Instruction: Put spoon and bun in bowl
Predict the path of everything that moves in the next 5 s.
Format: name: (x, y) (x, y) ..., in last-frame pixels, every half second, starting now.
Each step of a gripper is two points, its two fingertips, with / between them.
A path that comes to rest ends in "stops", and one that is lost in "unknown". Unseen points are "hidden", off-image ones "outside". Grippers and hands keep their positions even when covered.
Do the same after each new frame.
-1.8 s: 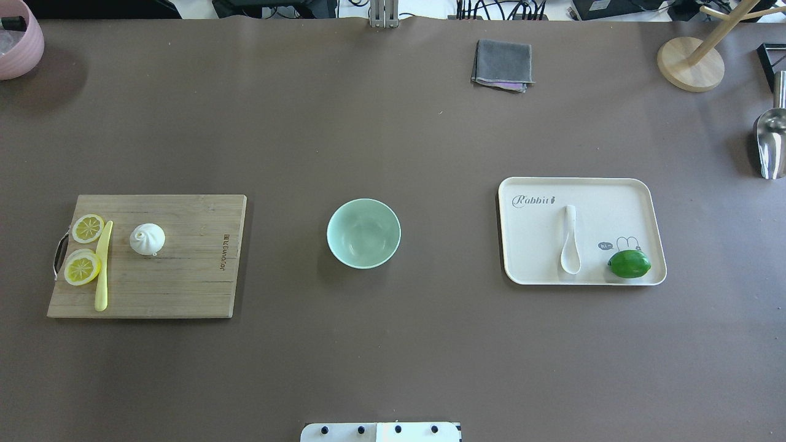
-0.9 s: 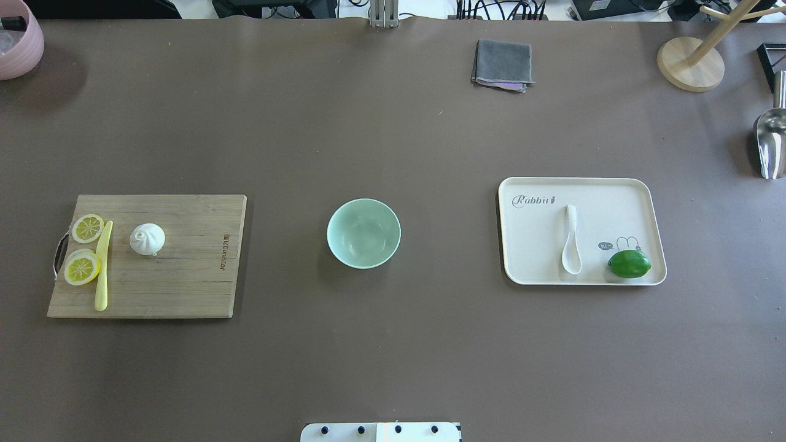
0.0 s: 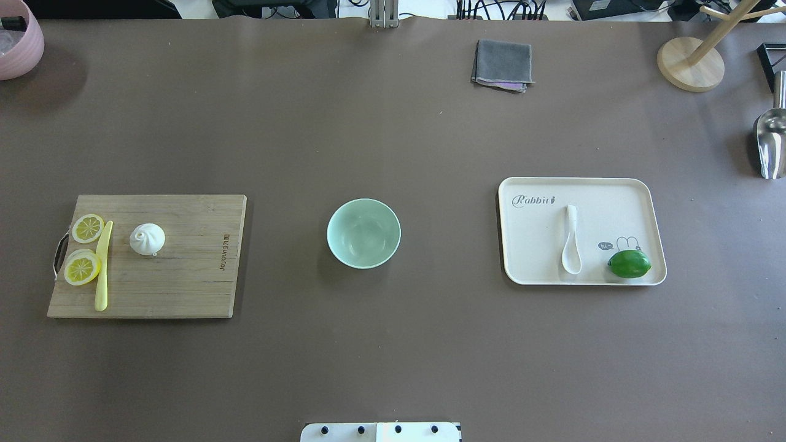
robot's left gripper: outside outside outside outside outside outside outside outside/(31, 146) outside/(41, 147) stops
robot's right gripper: outside outside outside outside outside (719, 149)/(768, 143) (635, 165)/(682, 162) (576, 194)/(620, 193) (557, 217)/(600, 221) (551, 228)/(592, 231) (553, 229)/(587, 232)

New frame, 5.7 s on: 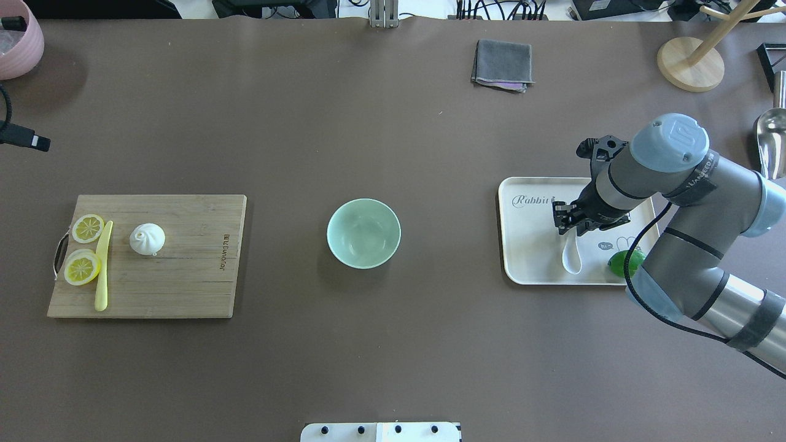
white ceramic spoon: (571, 242) (568, 235) (530, 223) (490, 218) (459, 216) (435, 212) (423, 208) (393, 214) (367, 228) stops
white steamed bun: (147, 239) (147, 239) (147, 239) (147, 239) (147, 239) (147, 239) (150, 238) (152, 212) (180, 173) (189, 166) (206, 162)
robot's left gripper: (0, 138)/(42, 146) (2, 137)/(44, 145) (23, 149)/(63, 157) (87, 183)/(123, 194) (119, 204)/(156, 218) (119, 219)/(154, 234) (138, 237)/(155, 243) (142, 222)/(150, 224) (173, 175)/(178, 175) (184, 167)/(188, 168) (196, 160)/(201, 161)
robot's right gripper: (555, 229)/(580, 231) (559, 224)/(566, 225) (520, 208)/(528, 209) (482, 202)/(490, 203) (452, 200)/(460, 201) (427, 195)/(435, 197) (418, 192)/(426, 193) (391, 194)/(399, 196) (363, 209)/(371, 210) (365, 204)/(373, 204) (355, 194)/(382, 198)

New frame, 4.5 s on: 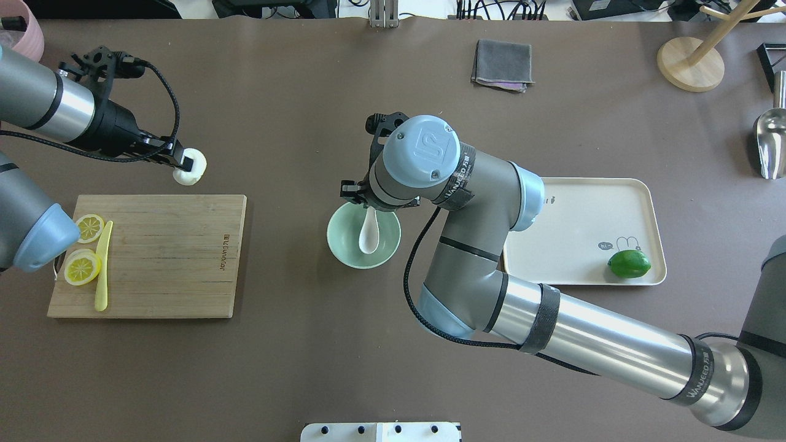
white steamed bun: (189, 166) (212, 163) (300, 177) (330, 194) (359, 212) (363, 247) stops
robot's left gripper: (184, 167)/(189, 167) (198, 159)/(203, 160) (291, 177)/(296, 176) (348, 203)/(353, 203) (346, 211)/(366, 209) (329, 210)/(373, 205) (301, 192)/(346, 188) (159, 126)/(212, 136) outside outside outside
robot's right gripper: (365, 203)/(373, 204) (353, 192)/(384, 196) (404, 150)/(453, 157) (504, 138)/(550, 140) (531, 138)/(576, 139) (543, 139)/(588, 136) (587, 132)/(631, 125) (677, 135)/(723, 125) (770, 139)/outside outside outside

